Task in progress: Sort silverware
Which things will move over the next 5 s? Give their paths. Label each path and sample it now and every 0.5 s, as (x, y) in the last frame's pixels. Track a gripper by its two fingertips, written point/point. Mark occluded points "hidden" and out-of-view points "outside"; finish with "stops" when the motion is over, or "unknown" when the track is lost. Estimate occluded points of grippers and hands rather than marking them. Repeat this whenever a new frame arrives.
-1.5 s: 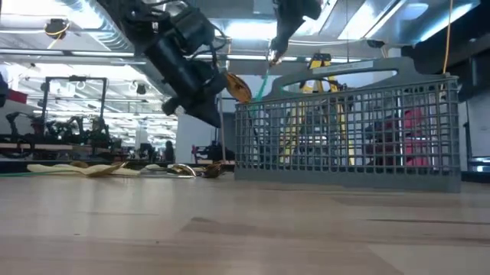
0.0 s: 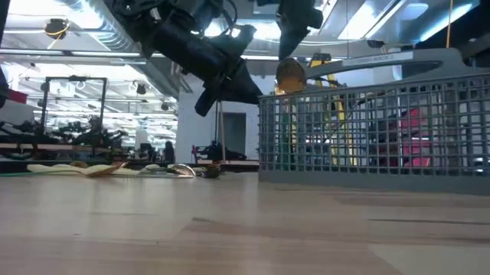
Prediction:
gold spoon with green handle: (286, 101) (285, 100) (285, 99) (285, 100) (286, 111) (287, 117) stops
left gripper: (264, 102)/(261, 105) (264, 103)/(261, 107) (263, 105)/(260, 108) (259, 107)/(256, 110) (240, 110)/(236, 112) (217, 121)/(214, 121) (191, 143)/(187, 142) (172, 165)/(168, 163) (174, 168)/(168, 167) (174, 172)/(167, 171) (173, 174)/(169, 172)
right gripper: (279, 62)/(283, 62) (278, 56)/(287, 56) (276, 50)/(290, 49) (277, 44)/(293, 43) (284, 38)/(293, 38) (300, 35)/(310, 36) (329, 34)/(353, 42) (337, 51)/(358, 55) (335, 62)/(353, 63) (332, 53)/(357, 57) (332, 52)/(357, 57)

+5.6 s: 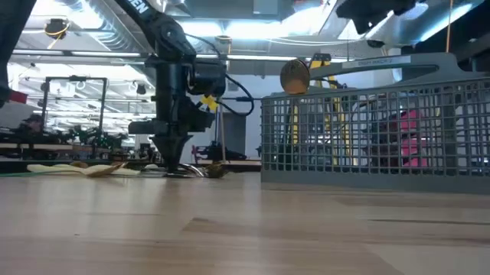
gold spoon with green handle: (168, 170) (172, 148) (184, 130) (198, 113) (212, 97) (221, 88) (228, 81) (251, 59) (286, 46) (295, 74) (293, 96)
left gripper: (174, 173)/(170, 172) (185, 147)/(181, 146) (196, 126)/(192, 126) (207, 107)/(203, 108) (218, 88)/(214, 90) (217, 74)/(213, 77) (214, 62)/(210, 66) (214, 49)/(210, 57) (216, 48)/(213, 61) (215, 63)/(211, 76) (213, 74)/(208, 86)
right gripper: (336, 13)/(360, 34) (320, 3)/(345, 17) (294, 9)/(314, 19) (266, 19)/(280, 26) (238, 29)/(245, 34) (232, 30)/(239, 35) (233, 29)/(239, 34) (233, 28)/(240, 34) outside (287, 11)/(297, 14) (282, 32)/(289, 37)

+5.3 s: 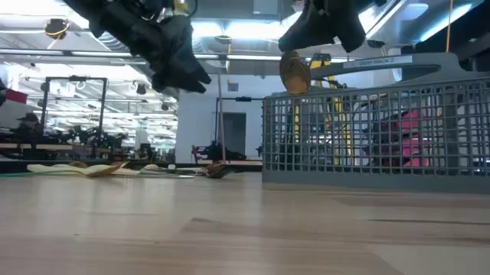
gold spoon with green handle: (60, 171) (60, 171) (60, 171) (60, 171) (60, 171) (61, 171) (90, 151) (156, 109) (204, 79) (230, 61) (234, 59)
left gripper: (211, 80)/(206, 92) (199, 97)/(192, 105) (140, 129)/(134, 132) (85, 157)/(85, 154) (60, 177)/(64, 173) (62, 177)/(65, 174) (103, 154)/(106, 151) (170, 108)/(174, 104) (212, 78)/(216, 73) (237, 61)/(240, 57) (240, 59)/(243, 54)
right gripper: (279, 44)/(284, 51) outside outside outside outside outside (314, 4)/(319, 9) (287, 5)/(295, 14) (261, 8)/(271, 19) (248, 11)/(256, 22) (242, 16)/(249, 25)

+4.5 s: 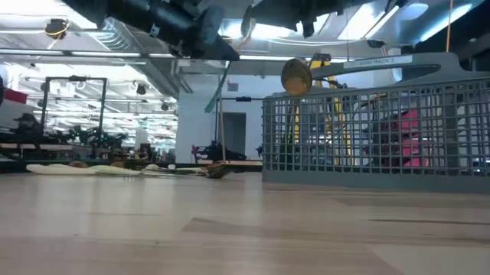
gold spoon with green handle: (230, 61) (234, 59) (238, 57) (250, 50) (290, 38) (296, 67) (294, 89) (294, 99) (295, 104) (298, 110) (298, 110)
left gripper: (237, 61)/(240, 57) (240, 59)/(243, 54) (240, 53)/(244, 47) (235, 46)/(242, 40) (228, 60)/(238, 52) (227, 65)/(238, 56) (222, 81)/(234, 72) (222, 84)/(234, 74) (221, 87)/(234, 78) (218, 93)/(231, 86) (235, 73)/(241, 64)
right gripper: (248, 11)/(256, 22) (242, 16)/(249, 25) (239, 18)/(246, 26) (250, 13)/(255, 19) (285, 5)/(291, 7) (285, 29)/(290, 37) (280, 47)/(284, 55) (289, 52)/(294, 59) (298, 39)/(303, 47) outside (325, 21)/(328, 26)

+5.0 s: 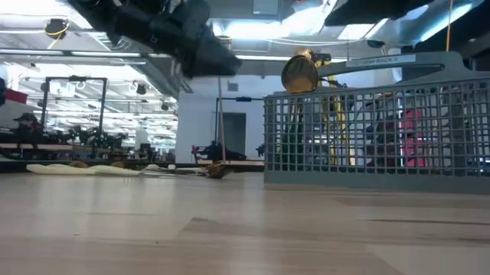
left gripper: (235, 73)/(241, 64) (270, 72)/(274, 66) (281, 56)/(284, 50) (296, 55)/(298, 50) (294, 64)/(297, 59) (290, 70)/(292, 65) (290, 71)/(292, 67) (283, 62)/(286, 57) (267, 51)/(271, 47) (276, 59)/(279, 54) (286, 66)/(288, 62)
right gripper: (325, 21)/(328, 26) (312, 47)/(316, 51) (313, 51)/(317, 54) (313, 52)/(318, 56) (311, 59)/(315, 62) (311, 63)/(316, 67) (309, 67)/(315, 72) (308, 59)/(314, 65) (310, 61)/(316, 67) (312, 67)/(317, 73) (314, 74)/(319, 79)

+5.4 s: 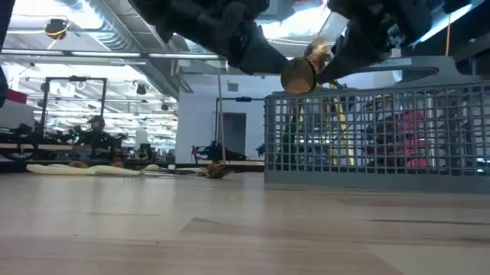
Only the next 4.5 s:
gold spoon with green handle: (302, 103) (300, 107) (300, 110) (300, 110) (298, 112) (297, 113) (297, 113) stops
left gripper: (293, 73)/(296, 68) (297, 71)/(299, 67) (298, 70)/(300, 65) (298, 68)/(301, 63) (299, 68)/(302, 63) (296, 71)/(299, 65) (295, 66)/(298, 62) (287, 70)/(290, 65) (279, 73)/(282, 69) (269, 85)/(272, 81)
right gripper: (315, 79)/(320, 83) (320, 83)/(325, 87) (321, 68)/(325, 71) (313, 66)/(317, 69) (305, 61)/(310, 65) (311, 58)/(316, 63) (308, 57)/(314, 63) (304, 57)/(309, 62) stops

